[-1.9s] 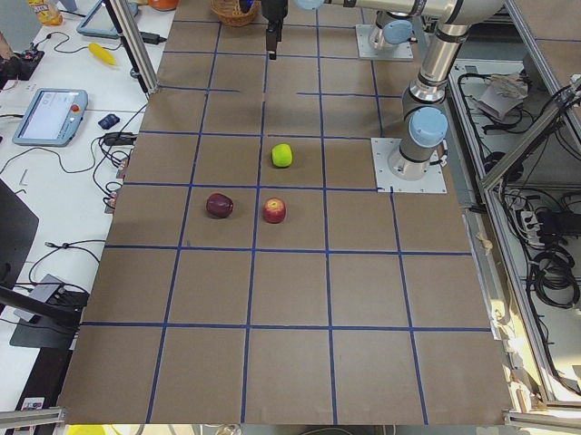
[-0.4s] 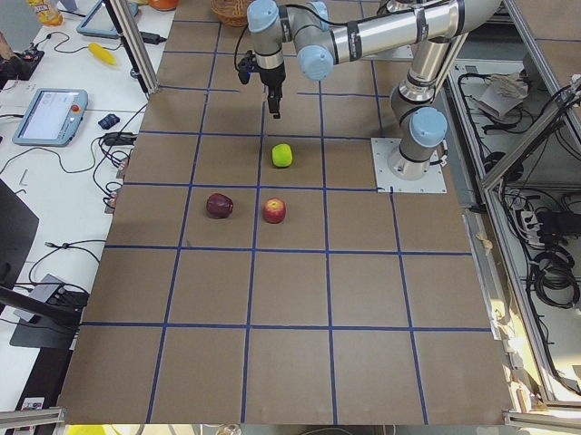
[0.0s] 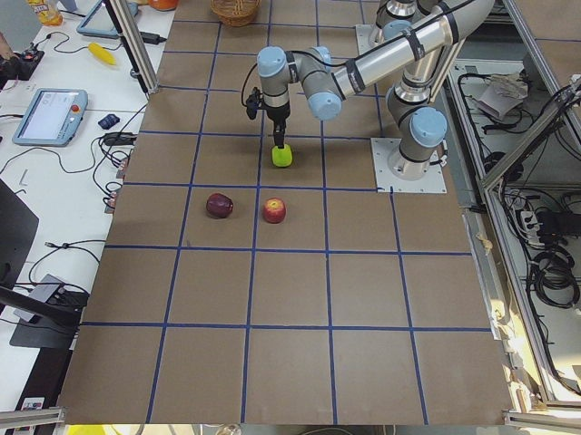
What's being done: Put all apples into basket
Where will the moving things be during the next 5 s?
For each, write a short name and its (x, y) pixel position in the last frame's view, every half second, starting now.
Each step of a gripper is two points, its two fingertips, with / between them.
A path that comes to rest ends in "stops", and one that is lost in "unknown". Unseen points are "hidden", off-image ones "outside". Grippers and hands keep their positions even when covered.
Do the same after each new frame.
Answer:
green apple: (282, 155) (282, 155) (278, 154) (272, 128) (266, 92) (266, 88) (266, 84) (266, 84) (266, 84) (261, 72) (252, 52)
red-yellow apple: (274, 210) (274, 210) (274, 210) (274, 210) (274, 210) (274, 210) (274, 210) (274, 210) (274, 210) (273, 206) (272, 199)
robot's left gripper: (282, 148)/(283, 129) (286, 163)/(286, 144) (282, 164)/(281, 148) (272, 139)/(269, 124) (274, 97)/(266, 83) (274, 90)/(266, 77) (267, 92)/(259, 76) (266, 129)/(267, 111) (269, 186)/(276, 165) (270, 214)/(278, 193) (270, 221)/(278, 201)
robot's right gripper: outside outside outside outside outside outside (271, 3)/outside (268, 32)/(267, 20) (268, 79)/(263, 66) (271, 92)/(265, 80) (271, 91)/(265, 79)

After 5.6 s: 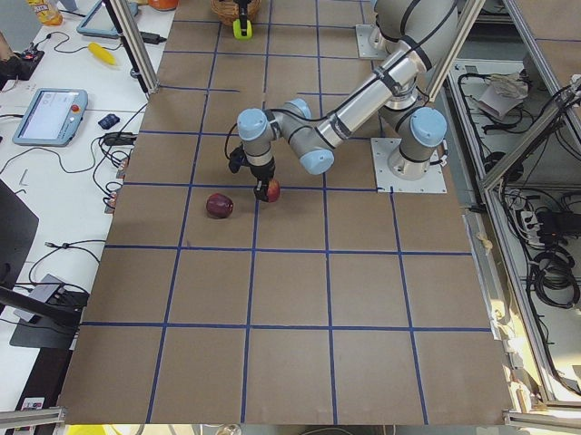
red-yellow apple: (270, 190) (269, 143) (269, 95) (268, 90) (268, 86) hidden hidden (268, 86) (267, 87) (266, 84) (251, 49)
dark red apple: (219, 206) (219, 206) (219, 206) (219, 206) (219, 206) (219, 206) (219, 206) (219, 206) (219, 207) (219, 206) (228, 188)
robot's left gripper: (266, 198)/(271, 182) (267, 142)/(268, 128) (272, 103)/(266, 90) (273, 92)/(266, 80) (267, 91)/(260, 76) (253, 113)/(250, 96) (237, 164)/(241, 144) (214, 201)/(225, 182) (213, 217)/(225, 197) (217, 217)/(227, 197) (221, 214)/(229, 197)
robot's right gripper: (244, 36)/(244, 24) outside outside outside outside outside (244, 25)/(249, 15) (263, 64)/(269, 53) (270, 92)/(274, 81) (267, 95)/(272, 84) (253, 73)/(259, 64)

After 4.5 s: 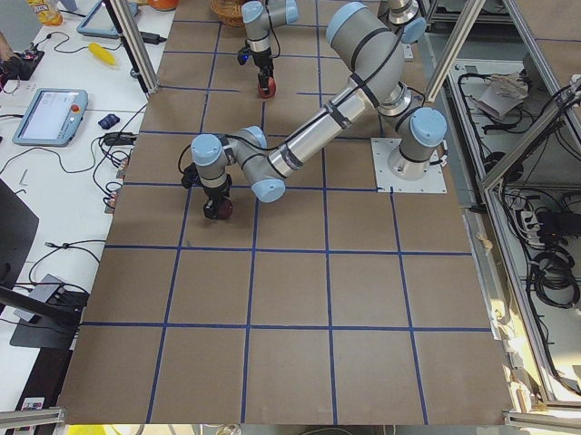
red-yellow apple: (267, 87) (252, 52) (241, 26) hidden hidden hidden hidden hidden hidden hidden hidden
dark red apple: (219, 208) (227, 190) (237, 166) (252, 127) (267, 87) stops
robot's left gripper: (216, 217)/(227, 197) (220, 215)/(228, 198) (242, 176)/(245, 158) (264, 123)/(259, 109) (274, 93)/(267, 81) (275, 90)/(267, 76) (272, 84)/(266, 68) (278, 68)/(278, 51) (278, 67)/(281, 50) (271, 65)/(275, 48) (272, 66)/(275, 49)
robot's right gripper: (268, 95)/(273, 84) (255, 76)/(260, 67) (239, 22)/(245, 14) outside (247, 4)/outside (247, 6)/outside outside (246, 13)/(249, 2) (261, 51)/(263, 40) (267, 85)/(270, 74) (269, 96)/(273, 85)

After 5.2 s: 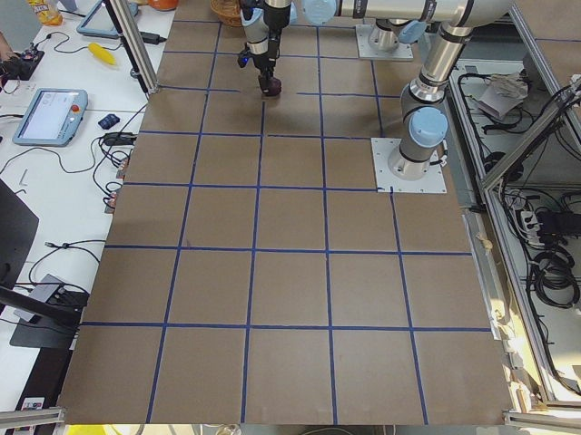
dark red apple: (271, 86) hidden hidden hidden hidden (240, 6) stops
robot's right gripper: (269, 97)/(273, 86) (258, 80)/(262, 71) (238, 19)/(243, 10) (240, 5)/outside (238, 13)/(241, 4) (241, 4)/outside outside outside outside outside outside

